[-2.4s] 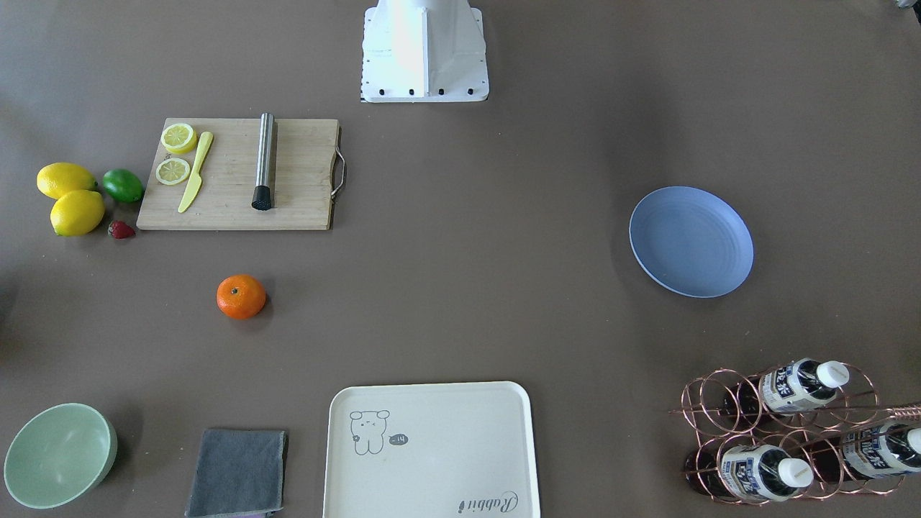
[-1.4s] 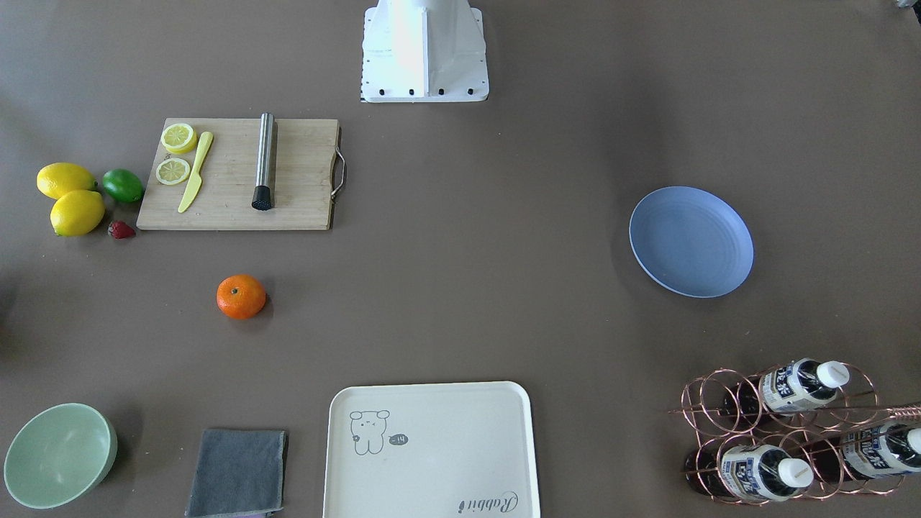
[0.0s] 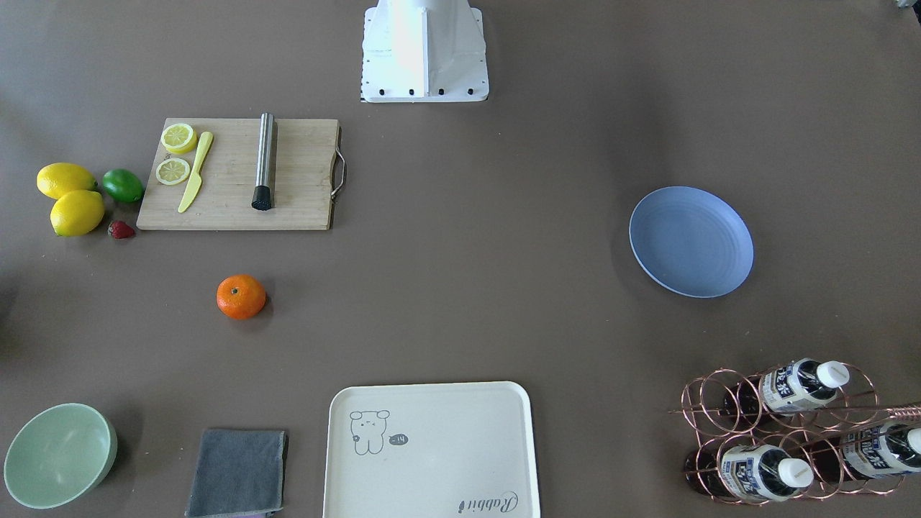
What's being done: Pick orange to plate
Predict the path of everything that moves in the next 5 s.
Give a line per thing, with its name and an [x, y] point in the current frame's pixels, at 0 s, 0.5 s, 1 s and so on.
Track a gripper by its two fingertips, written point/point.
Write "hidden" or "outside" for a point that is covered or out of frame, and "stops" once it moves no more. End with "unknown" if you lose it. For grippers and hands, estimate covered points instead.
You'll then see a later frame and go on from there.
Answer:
robot's left gripper: outside outside outside outside outside outside outside [917, 225]/[867, 215] [864, 249]/[822, 240] [801, 264]/[761, 255] [764, 267]/[723, 258]
robot's right gripper: outside outside outside outside outside outside outside outside [96, 245]/[41, 246] [162, 250]/[108, 250] [183, 252]/[130, 251]

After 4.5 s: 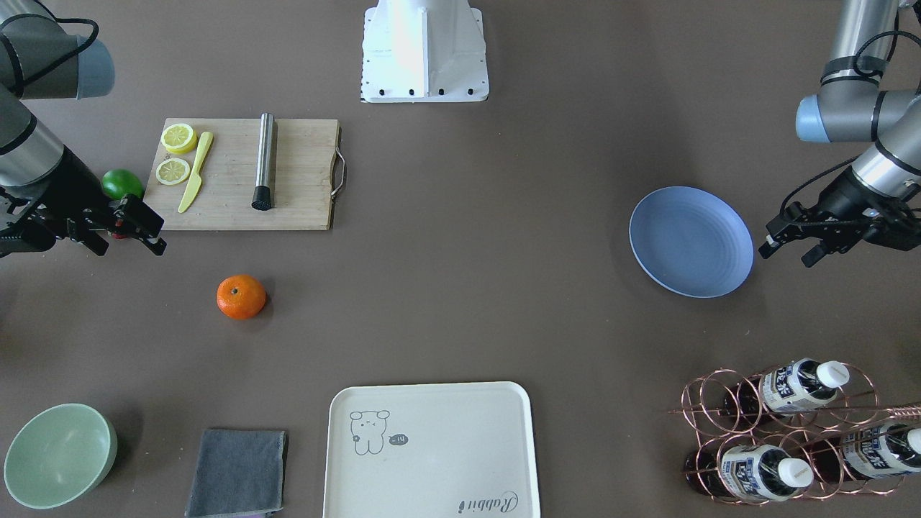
blue plate: [691, 242] [691, 242] [690, 242] [681, 248] [671, 253] [653, 241] [633, 228] [587, 236] [542, 233] [498, 230] [469, 222]
robot's left gripper: [804, 263]/[763, 255] [764, 267]/[724, 258] [757, 266]/[727, 260] [751, 267]/[732, 262] [725, 266]/[723, 265] [711, 251]/[710, 251] [697, 235]/[696, 235] [651, 240]/[649, 239] [608, 244]/[606, 244] [563, 230]/[561, 230] [527, 220]/[525, 220]
robot's right gripper: [161, 250]/[107, 250] [182, 252]/[129, 251] [193, 251]/[141, 248] [202, 248]/[150, 245] [200, 250]/[148, 246] [198, 252]/[146, 248] [202, 263]/[150, 258] [256, 284]/[203, 282] [263, 300]/[209, 302] [267, 294]/[214, 296] [270, 293]/[219, 295]

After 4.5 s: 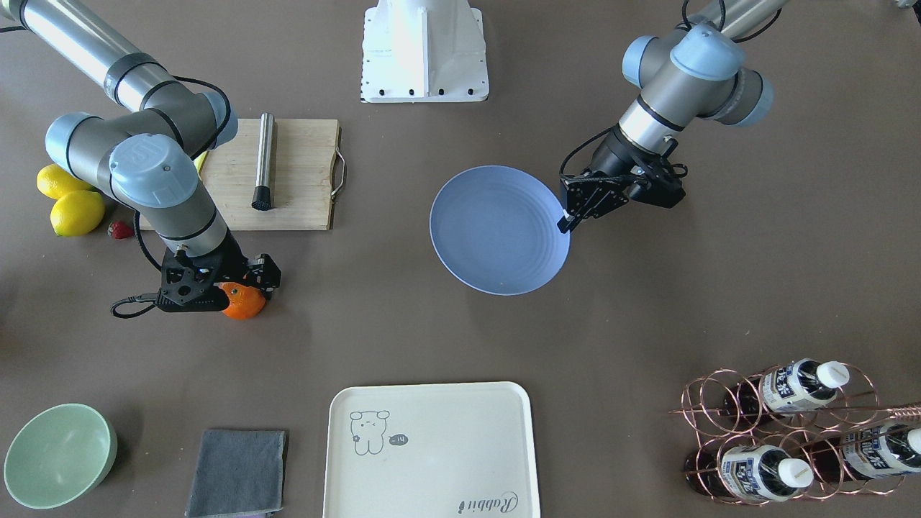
blue plate: [499, 230] [470, 223] [442, 215] [428, 212] stops
orange: [240, 296] [240, 297] [239, 298] [255, 288] [285, 271] [315, 253] [353, 224] [393, 193] [410, 196] stops
robot's left gripper: [565, 231]/[563, 231] [528, 220]/[526, 220] [502, 211]/[501, 210] [489, 207]/[487, 207] [489, 207]/[486, 207] [515, 210]/[474, 207] [542, 218]/[493, 211] [589, 227]/[537, 217] [629, 230]/[577, 219] [673, 233]/[620, 222] [765, 227]/[709, 215]
robot's right gripper: [267, 295]/[213, 296] [270, 293]/[219, 295] [265, 295]/[221, 297] [264, 292]/[220, 295] [274, 286]/[229, 290] [332, 255]/[287, 258] [386, 216]/[344, 219] [415, 192]/[376, 195] [432, 195]/[385, 197] [447, 196]/[398, 198] [413, 192]/[358, 192]

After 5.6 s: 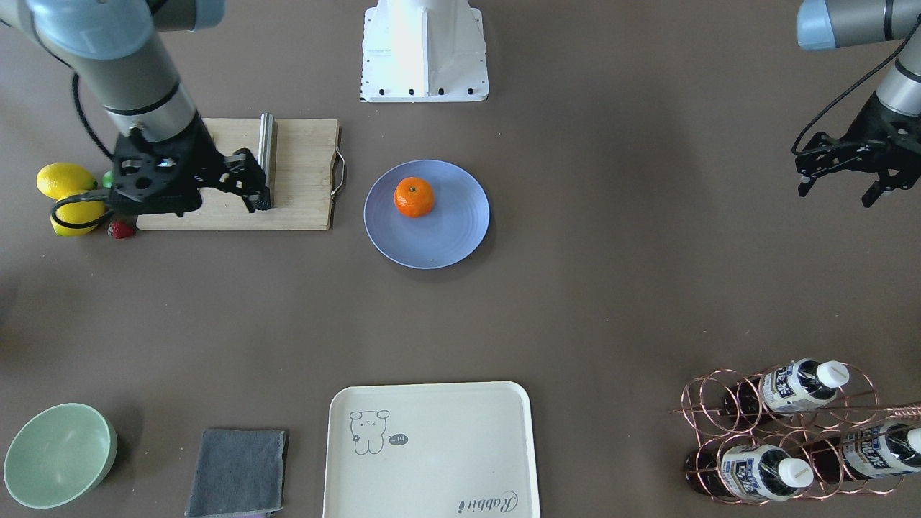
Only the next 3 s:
robot's left gripper: [865, 204]/[805, 194] outside/[868, 172] outside/[892, 166] outside outside stops
robot's right gripper: [253, 207]/[188, 211] [38, 204]/outside outside outside outside stops

